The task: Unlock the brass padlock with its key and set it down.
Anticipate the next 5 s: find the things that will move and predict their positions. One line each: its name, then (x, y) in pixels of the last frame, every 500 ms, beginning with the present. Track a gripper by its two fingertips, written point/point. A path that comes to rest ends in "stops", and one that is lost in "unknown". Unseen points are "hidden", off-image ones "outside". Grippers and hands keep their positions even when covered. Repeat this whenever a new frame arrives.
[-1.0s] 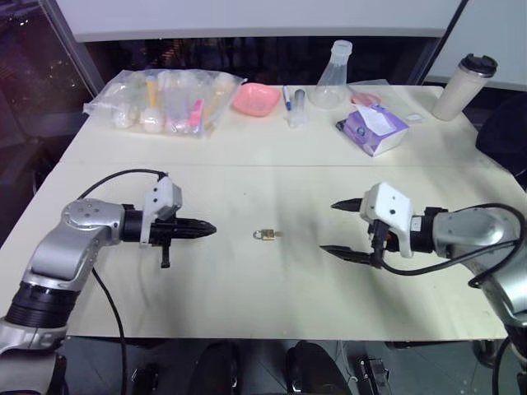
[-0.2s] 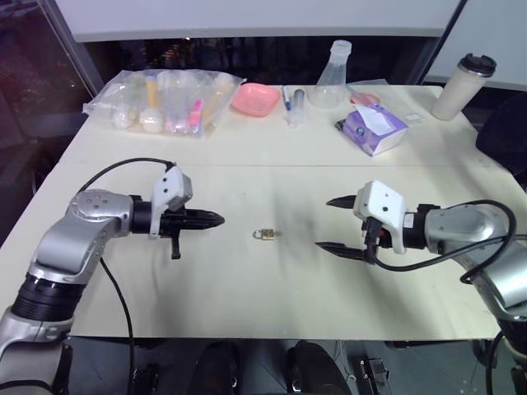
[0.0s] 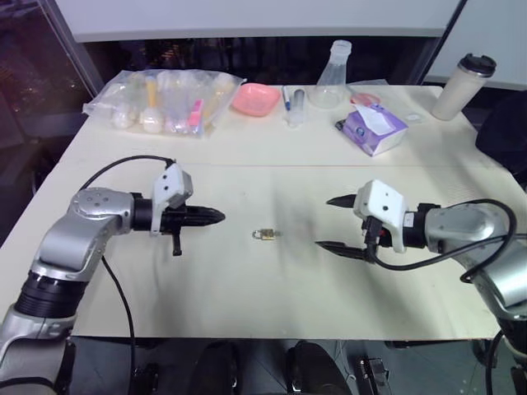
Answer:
brass padlock: (264, 235) (264, 235) (264, 235) (267, 234) (267, 200) (269, 198) (269, 197) (271, 197) (268, 203) (269, 198) (273, 196)
small silver key: (278, 235) (278, 235) (278, 235) (281, 235) (282, 202) (283, 200) (285, 199) (286, 200) (282, 206) (284, 198) (288, 196)
left gripper: (226, 216)/(226, 218) (248, 211)/(253, 247) (267, 213)/(269, 245) (275, 230)/(276, 241) (276, 198)/(276, 209) (277, 196)/(276, 207) (278, 194)/(277, 206) (279, 193)/(279, 207) (276, 198)/(275, 212) (277, 195)/(278, 207) (281, 192)/(281, 204)
right gripper: (325, 202)/(315, 242) (324, 197)/(311, 236) (327, 202)/(313, 240) (329, 201)/(313, 239) (306, 170)/(301, 211) (290, 185)/(290, 202) (281, 194)/(283, 200) (281, 197)/(282, 201) (278, 203)/(278, 206) (275, 174)/(278, 205) (269, 178)/(273, 208)

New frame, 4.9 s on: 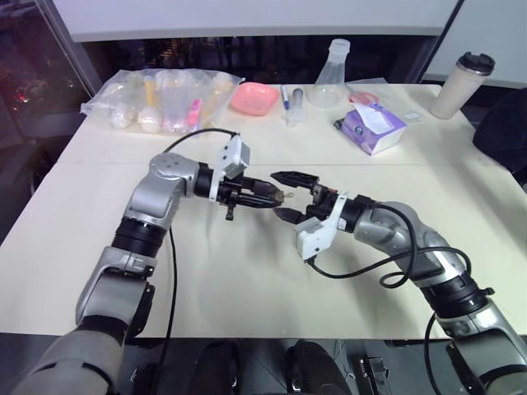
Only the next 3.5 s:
brass padlock: (274, 196) (268, 198) (266, 198) (273, 197) (275, 196) (275, 199) (276, 205) (276, 210)
small silver key: (289, 195) (282, 198) (282, 198) (288, 199) (291, 199) (290, 203) (290, 208) (289, 213)
left gripper: (282, 192)/(282, 203) (278, 193)/(278, 206) (271, 180)/(272, 211) (266, 184)/(267, 198) (265, 194)/(265, 198) (255, 200)/(255, 203) (242, 206)/(242, 209) (229, 211)/(229, 215)
right gripper: (270, 174)/(273, 210) (267, 194)/(269, 201) (268, 191)/(271, 199) (272, 190)/(276, 200) (274, 191)/(278, 200) (275, 193)/(279, 207) (275, 195)/(280, 217) (276, 197)/(281, 226)

